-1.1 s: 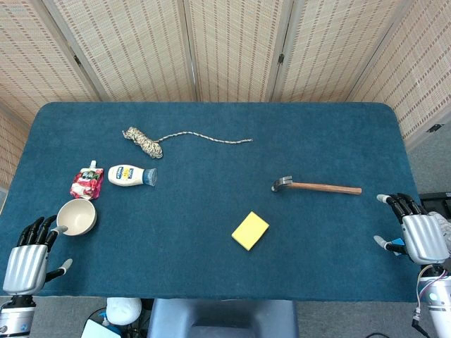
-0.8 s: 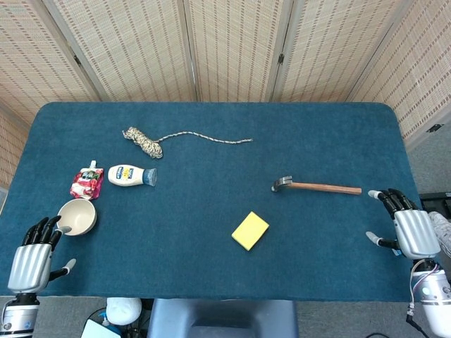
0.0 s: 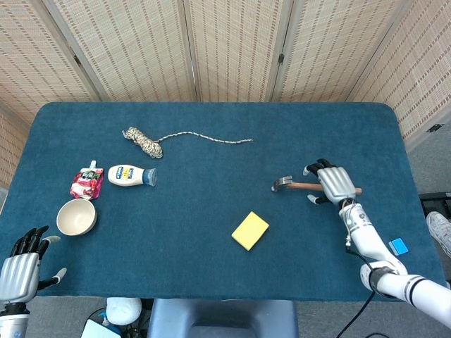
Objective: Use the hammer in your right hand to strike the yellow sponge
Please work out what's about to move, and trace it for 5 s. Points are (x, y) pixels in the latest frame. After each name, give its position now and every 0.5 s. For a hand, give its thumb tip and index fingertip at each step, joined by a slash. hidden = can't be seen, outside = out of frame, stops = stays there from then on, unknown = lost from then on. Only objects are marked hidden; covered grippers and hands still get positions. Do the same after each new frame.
claw hammer with wooden handle: (315, 187) (315, 187) (315, 187) (315, 187) (319, 187) (325, 189) (326, 195) (313, 206) (295, 218) (294, 220) (303, 214)
right robot hand: (309, 196)/(304, 173) (302, 191)/(298, 176) (299, 190)/(294, 180) (297, 189)/(294, 181) (298, 189)/(296, 183) (301, 190)/(298, 184) (299, 197)/(296, 190) (287, 209)/(283, 202) (272, 224)/(266, 217) (271, 226)/(265, 221) (279, 219)/(274, 214)

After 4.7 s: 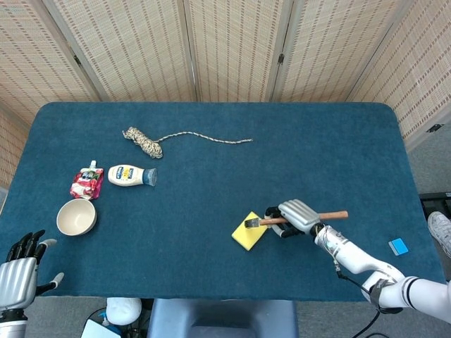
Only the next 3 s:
claw hammer with wooden handle: (296, 219) (307, 211) (304, 219) (302, 222) (308, 202) (306, 208) (306, 208)
right robot hand: (272, 225)/(267, 221) (283, 214)/(278, 210) (280, 224)/(275, 220) (279, 227)/(274, 223) (285, 205)/(280, 201) (293, 204)/(290, 160) (340, 215)/(339, 174)

